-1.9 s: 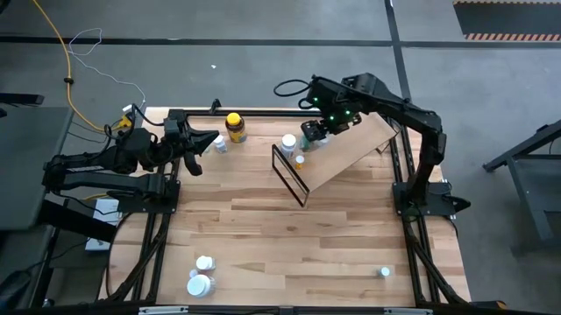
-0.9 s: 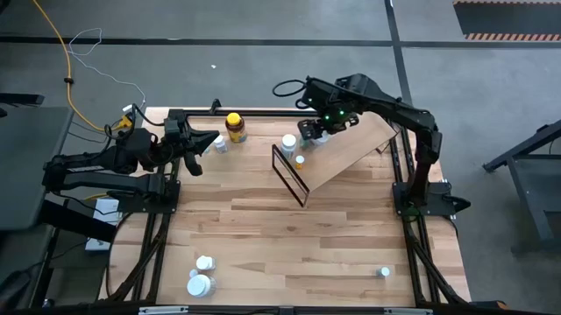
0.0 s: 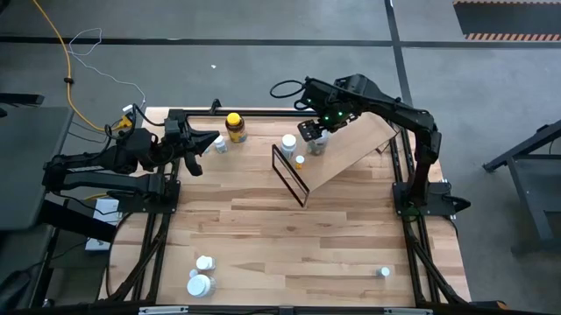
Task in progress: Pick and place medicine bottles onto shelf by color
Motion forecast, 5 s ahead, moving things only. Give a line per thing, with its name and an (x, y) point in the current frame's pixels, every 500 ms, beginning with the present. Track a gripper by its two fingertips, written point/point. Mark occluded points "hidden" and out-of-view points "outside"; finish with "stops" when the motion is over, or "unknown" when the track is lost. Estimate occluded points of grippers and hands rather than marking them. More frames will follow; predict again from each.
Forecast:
large green-label bottle: (316, 143) (314, 140) (312, 138) (312, 138) (310, 138) (306, 137) stops
robot's left gripper: (219, 133)/(219, 133) (219, 133)/(219, 133) (220, 134)/(220, 134) (220, 134)/(220, 135) (220, 134)/(220, 134) (220, 134)/(220, 134) (220, 134)/(220, 134) (219, 134)/(219, 134) (219, 134)/(219, 134) (218, 132)/(218, 132) (212, 124)/(222, 134)
robot's right gripper: (313, 135)/(326, 130) (304, 130)/(317, 125) (313, 124)/(324, 114) (348, 139)/(361, 129) (327, 149)/(338, 140) (318, 141)/(329, 133) (323, 140)/(334, 132) (319, 153)/(328, 143) (316, 155)/(323, 143) (329, 158)/(330, 157) (332, 157)/(332, 157)

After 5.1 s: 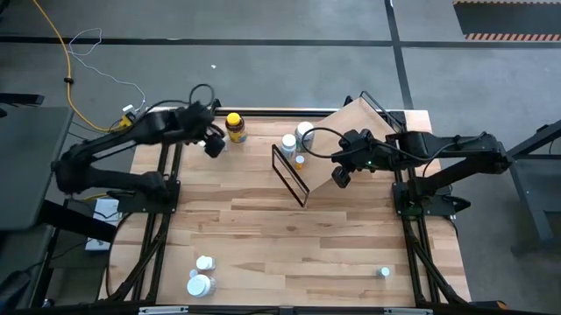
white bottle with blue label: (219, 144) (219, 144) hidden hidden hidden hidden (249, 157) (253, 147) (259, 145) (266, 146) (274, 147)
robot's left gripper: (205, 127)/(217, 138) (207, 132)/(219, 143) (214, 134)/(224, 146) (215, 135)/(222, 143) (213, 131)/(219, 136) (224, 148)/(229, 154) (240, 150)/(242, 158) (243, 141)/(245, 152) (250, 140)/(251, 151) (258, 142)/(260, 153) (256, 142)/(258, 158)
robot's right gripper: (332, 157)/(332, 157) (331, 159)/(331, 159) (331, 159)/(331, 159) (331, 158)/(331, 158) (331, 158)/(331, 158) (329, 158)/(329, 158) (298, 163)/(301, 159) (271, 153)/(275, 154) (271, 145)/(271, 149) (271, 148)/(271, 150) (273, 151)/(273, 151)

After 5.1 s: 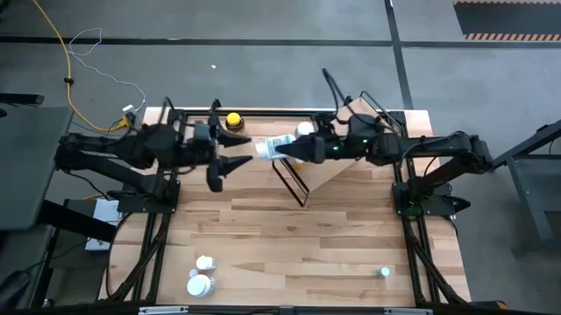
white bottle with blue label: (275, 147) (302, 151) (318, 150) (318, 139) (314, 136) (306, 139) (306, 138) (302, 136) (310, 142) (323, 156) (316, 155)
robot's left gripper: (251, 139)/(252, 156) (226, 126)/(227, 143) (248, 127)/(252, 141) (294, 129)/(298, 141) (300, 128)/(302, 141) (302, 129)/(304, 141) (302, 130)/(303, 138) (298, 125)/(300, 134) (310, 132)/(314, 141) (327, 149)/(331, 159) (318, 145)/(323, 155)
robot's right gripper: (278, 149)/(276, 148) (312, 145)/(314, 140) (324, 155)/(322, 150) (320, 144)/(320, 137) (318, 141)/(317, 133) (307, 147)/(307, 140) (308, 147)/(307, 140) (317, 145)/(318, 134) (349, 130)/(352, 118) stops

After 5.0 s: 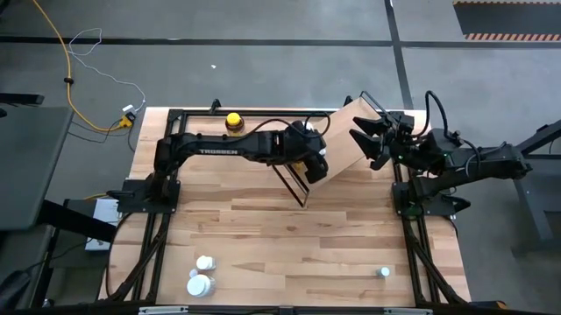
robot's left gripper: (318, 145)/(323, 155) (316, 145)/(321, 155) (316, 144)/(323, 157) (322, 137)/(330, 153) (294, 120)/(302, 139) (246, 119)/(256, 138) (225, 151)/(222, 167) (208, 138)/(206, 154) stops
robot's right gripper: (350, 130)/(353, 119) (350, 130)/(353, 119) (350, 130)/(353, 119) (347, 131)/(350, 121) (345, 133)/(349, 121) (345, 133)/(348, 122) (345, 133)/(348, 122) (336, 187)/(343, 179) (375, 261)/(390, 253) (380, 277)/(396, 273) (378, 274)/(394, 270)

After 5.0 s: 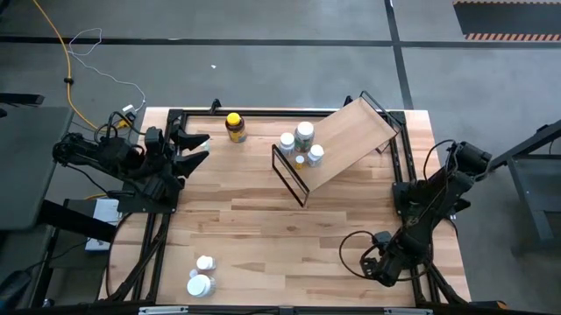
small teal bottle with white cap: hidden hidden hidden hidden hidden hidden (364, 264) hidden hidden hidden (334, 161)
robot's right gripper: (378, 274)/(394, 270) (381, 274)/(390, 271) (380, 275)/(389, 273) (380, 275)/(389, 273) (381, 274)/(389, 271) (382, 275)/(388, 273) (352, 248)/(356, 247) (345, 181)/(348, 178) (348, 163)/(354, 160) (337, 165)/(343, 163) (336, 164)/(342, 161)

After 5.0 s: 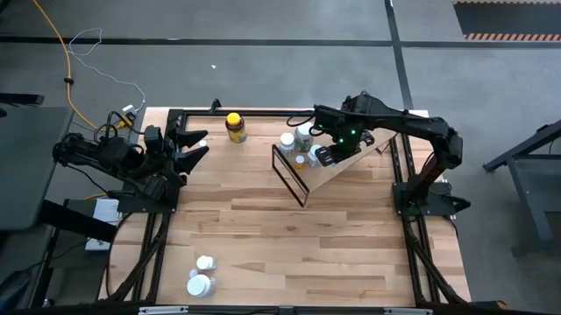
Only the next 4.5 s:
robot's left gripper: (208, 133)/(209, 147) (208, 133)/(209, 148) (208, 133)/(209, 148) (208, 133)/(209, 147) (209, 135)/(209, 150) (209, 135)/(209, 149) (216, 139)/(218, 151) (190, 134)/(205, 139) (197, 141)/(211, 142) (196, 142)/(210, 143)
robot's right gripper: (336, 164)/(342, 161) (334, 165)/(340, 162) (331, 163)/(339, 158) (331, 162)/(340, 155) (344, 155)/(352, 146) (328, 161)/(329, 154) stops

